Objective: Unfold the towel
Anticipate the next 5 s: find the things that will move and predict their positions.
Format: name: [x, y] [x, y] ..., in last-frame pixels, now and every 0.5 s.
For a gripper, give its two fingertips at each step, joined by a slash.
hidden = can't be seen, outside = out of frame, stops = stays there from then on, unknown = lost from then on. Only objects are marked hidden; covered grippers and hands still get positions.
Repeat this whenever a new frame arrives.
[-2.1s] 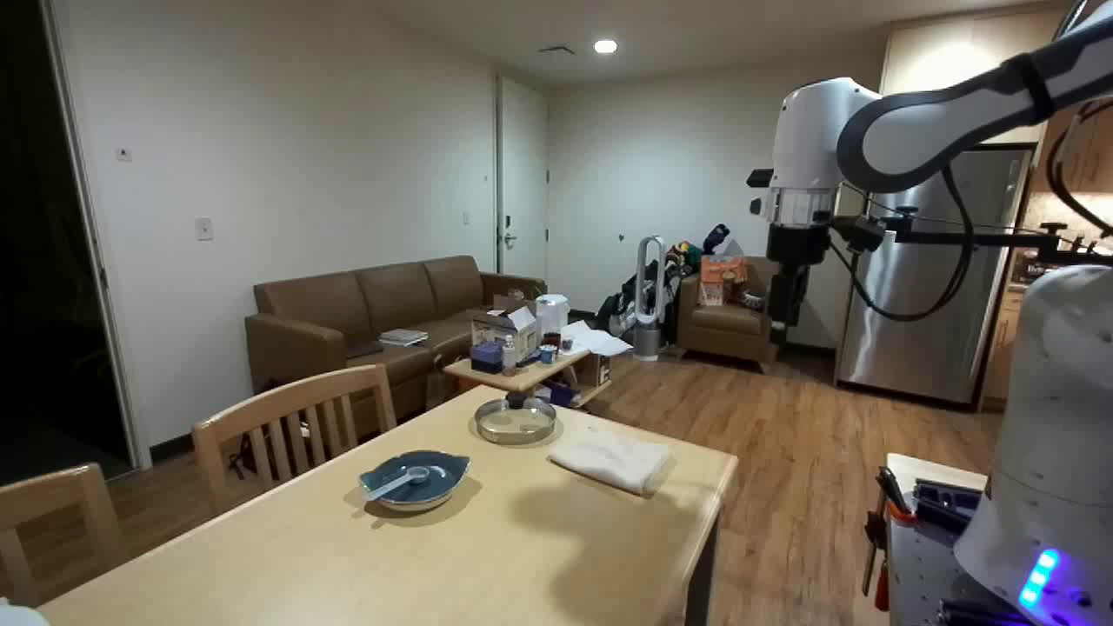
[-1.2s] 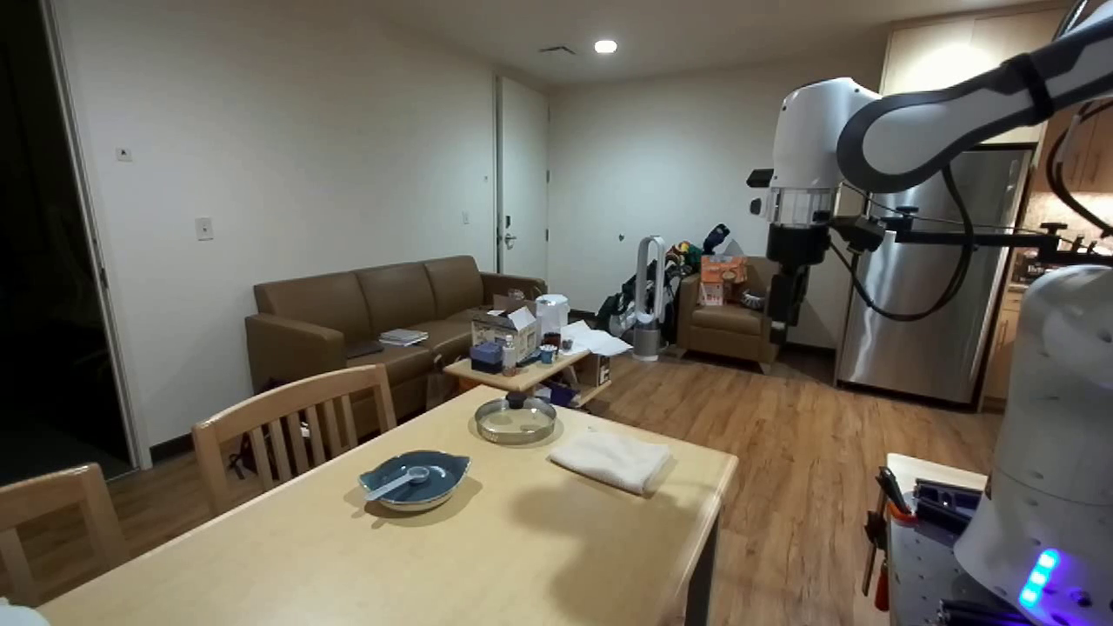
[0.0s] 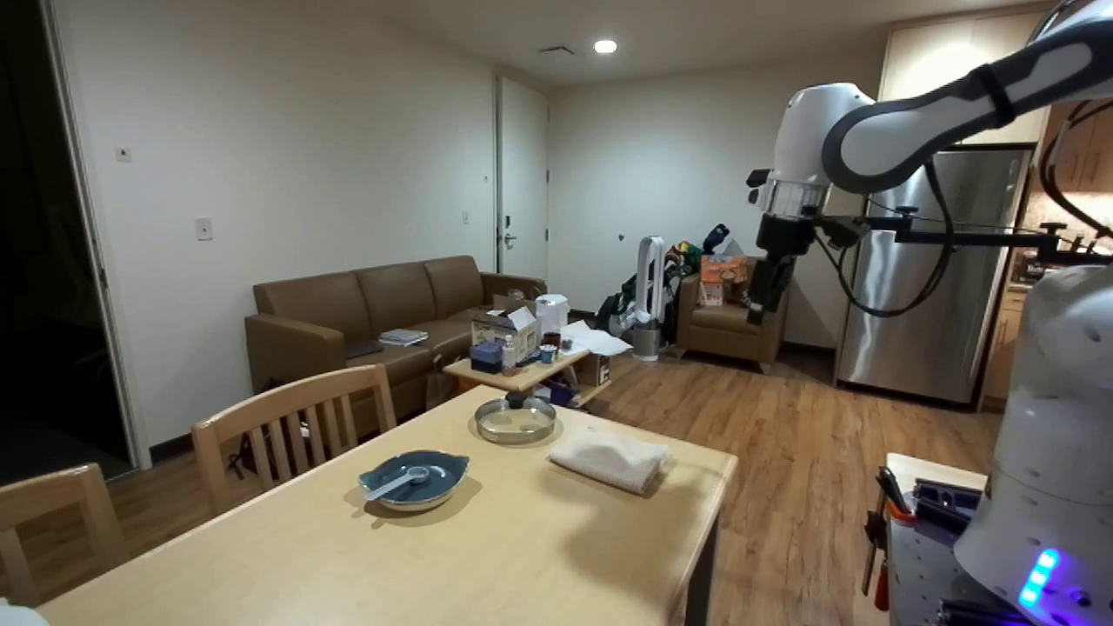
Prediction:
gripper: [769, 311]/[753, 324] [745, 332]/[727, 341] [734, 335]/[716, 345] [702, 347]/[683, 357] [707, 373]/[687, 385] [684, 379]/[668, 392] [664, 408]/[652, 421] [659, 410]/[648, 424] [636, 419]/[625, 433] [623, 437]/[615, 449] [627, 437]/[618, 450]

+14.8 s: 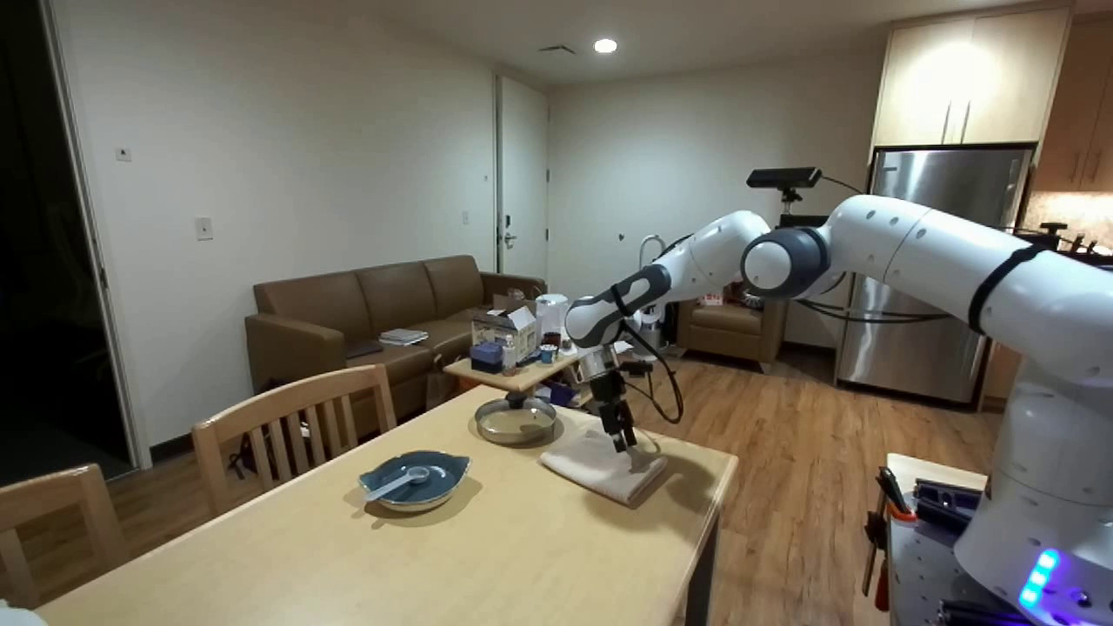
gripper: [633, 445]/[623, 451] [637, 451]/[629, 456] [636, 457]/[633, 459] [635, 457]/[635, 458] [619, 437]/[619, 438] [600, 438]/[600, 439] [582, 442]/[582, 444] [571, 459]/[571, 461] [565, 469]/[565, 471] [565, 469]/[565, 470] [553, 468]/[554, 470]

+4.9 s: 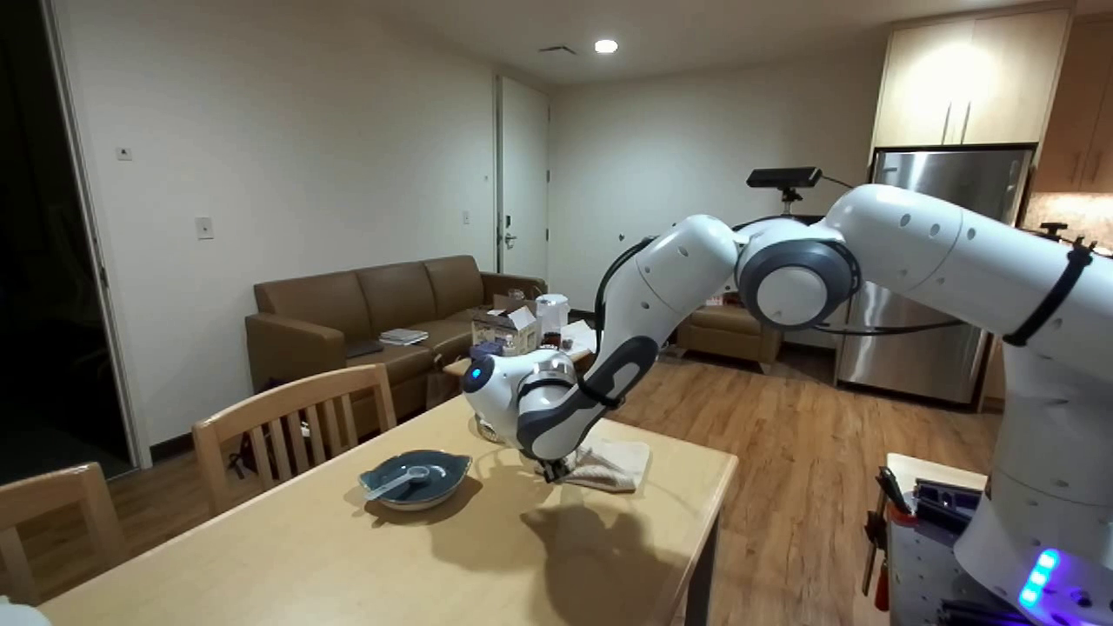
white towel: [590, 463] [571, 466] [546, 463] [519, 481] [492, 499] [479, 509] [473, 519] [466, 532] [462, 542] stops
gripper: [563, 469]/[564, 471] [521, 455]/[521, 457] [482, 434]/[482, 436] [433, 497]/[434, 499] [414, 537]/[416, 539] [416, 535]/[418, 537] [398, 569]/[401, 571] [397, 584]/[400, 586] [397, 584]/[400, 586] [399, 599]/[402, 600] [404, 605]/[407, 606]

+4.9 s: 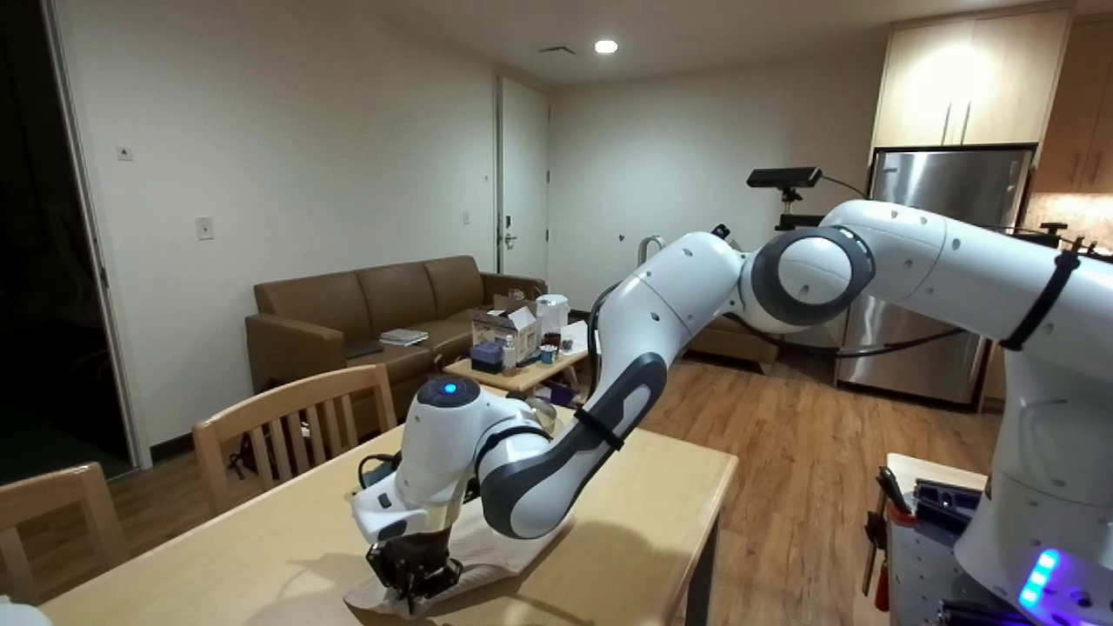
gripper: [404, 605]/[407, 606] [394, 601]/[410, 606] [382, 546]/[423, 562] [414, 510]/[465, 533] [429, 519]/[480, 542] [461, 540]/[513, 553] [504, 543]/[552, 548] [507, 538]/[553, 542] [522, 513]/[565, 521] [541, 514]/[582, 520] [557, 514]/[589, 520]

